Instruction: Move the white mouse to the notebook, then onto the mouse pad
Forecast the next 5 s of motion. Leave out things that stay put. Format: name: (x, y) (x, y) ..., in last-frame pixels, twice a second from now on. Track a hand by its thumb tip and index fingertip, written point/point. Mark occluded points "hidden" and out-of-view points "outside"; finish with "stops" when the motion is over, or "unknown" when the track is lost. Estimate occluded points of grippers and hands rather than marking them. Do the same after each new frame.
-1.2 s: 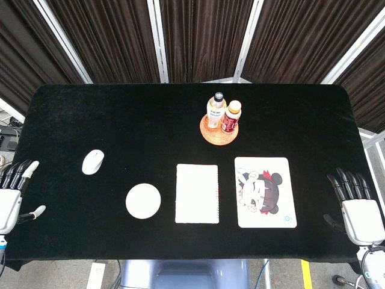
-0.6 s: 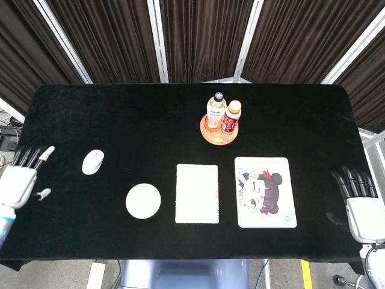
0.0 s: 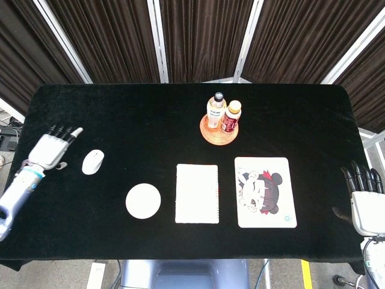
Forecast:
white computer mouse: (93, 162) (94, 162) (103, 163) (103, 163) (112, 160) (144, 163) (181, 176) (188, 187) stops
left robot hand: (66, 164)/(82, 129) (84, 164)/(99, 130) (97, 172)/(115, 142) (98, 175)/(115, 148) (110, 170)/(121, 150) (142, 172)/(156, 154) (178, 184)/(196, 171) (187, 190)/(204, 179) (182, 169)/(210, 147) (111, 140)/(122, 96) (55, 167)/(40, 121)
right robot hand: (333, 208)/(343, 168) (338, 206)/(349, 166) (340, 206)/(352, 166) (341, 206)/(353, 165) (343, 205)/(356, 164) (347, 204)/(362, 164) (354, 203)/(372, 164) (356, 203)/(375, 163) (354, 204)/(372, 164) (343, 200)/(357, 160) (294, 190)/(281, 154)

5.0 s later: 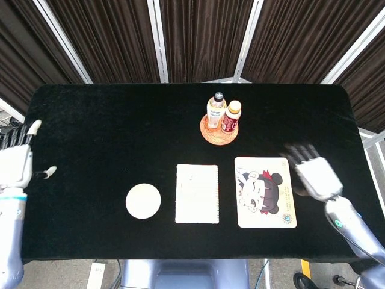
white computer mouse: (189, 187) (189, 187) (189, 187) (189, 187) (191, 188) (192, 191) (197, 188) (223, 183) (263, 186) (271, 188) (272, 188)
left robot hand: (55, 167)/(40, 121) (46, 176)/(32, 131) (45, 175)/(31, 129) (45, 174)/(31, 129) (42, 173)/(27, 128) (43, 173)/(28, 128) (44, 174)/(29, 128) (46, 175)/(31, 129) (48, 175)/(34, 129) (49, 175)/(36, 129) (51, 175)/(37, 129)
right robot hand: (294, 190)/(281, 154) (206, 179)/(202, 173) (183, 186)/(176, 179) (179, 189)/(174, 182) (182, 189)/(180, 183) (182, 192)/(181, 186) (187, 191)/(186, 186) (215, 186)/(212, 182) (254, 188)/(249, 183) (258, 192)/(253, 188) (257, 190)/(249, 182)

